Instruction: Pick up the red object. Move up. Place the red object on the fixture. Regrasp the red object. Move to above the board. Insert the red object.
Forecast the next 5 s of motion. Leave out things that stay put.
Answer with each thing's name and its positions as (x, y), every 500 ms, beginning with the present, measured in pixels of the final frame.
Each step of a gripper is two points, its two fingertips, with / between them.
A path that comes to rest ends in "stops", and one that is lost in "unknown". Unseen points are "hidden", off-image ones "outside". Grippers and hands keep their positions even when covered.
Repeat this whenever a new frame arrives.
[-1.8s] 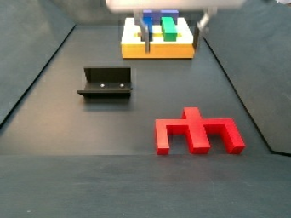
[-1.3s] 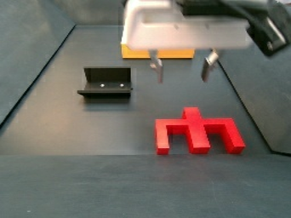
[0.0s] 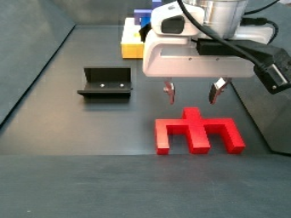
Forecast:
red three-pronged block: (198, 130) (200, 129) (201, 129) (203, 129) (203, 129) (202, 127) (201, 126) (199, 113) (186, 97) (159, 77) (135, 60)
gripper: (171, 100)/(209, 101) (173, 113)/(209, 113) (175, 119)/(212, 118) (186, 119)/(202, 119) (185, 119)/(202, 118) (184, 116)/(201, 116) (183, 114)/(200, 114) (187, 97)/(205, 98) (170, 86)/(190, 87) (148, 62)/(169, 65) (129, 42)/(150, 46)

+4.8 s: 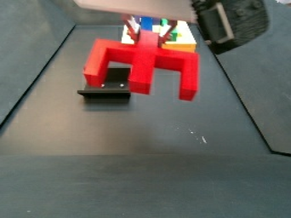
red three-pronged block: (143, 63) (122, 56) (107, 48) (97, 47) (95, 52) (101, 64) (105, 72) stops
gripper: (136, 48)/(158, 51) (117, 37)/(138, 41) (103, 30)/(122, 35) (92, 22)/(109, 26) (89, 34)/(105, 38) (96, 48)/(111, 50) (97, 56)/(112, 58) (88, 52)/(121, 56) (87, 48)/(120, 53) (85, 50)/(118, 54) (84, 50)/(118, 53)

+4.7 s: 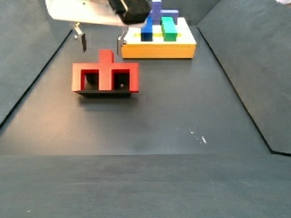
red three-pronged block: (105, 74) (105, 74) (105, 74) (105, 74) (105, 74) (106, 73) (106, 73) (106, 73) (101, 49) (96, 25) hidden
gripper: (84, 50)/(118, 53) (85, 49)/(118, 53) (87, 45)/(121, 49) (91, 48)/(124, 52) (89, 59)/(122, 62) (100, 62)/(115, 63) (101, 62)/(115, 63) (101, 61)/(115, 62) (100, 61)/(115, 62) outside outside

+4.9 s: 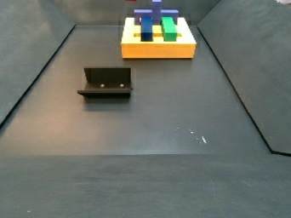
red three-pronged block: hidden hidden hidden hidden hidden (155, 0) (157, 4) (159, 9) (159, 18) (158, 21) (158, 21)
gripper: outside outside outside outside outside outside outside outside (152, 7)/(164, 8) (153, 11)/(165, 11) (151, 11)/(163, 11)

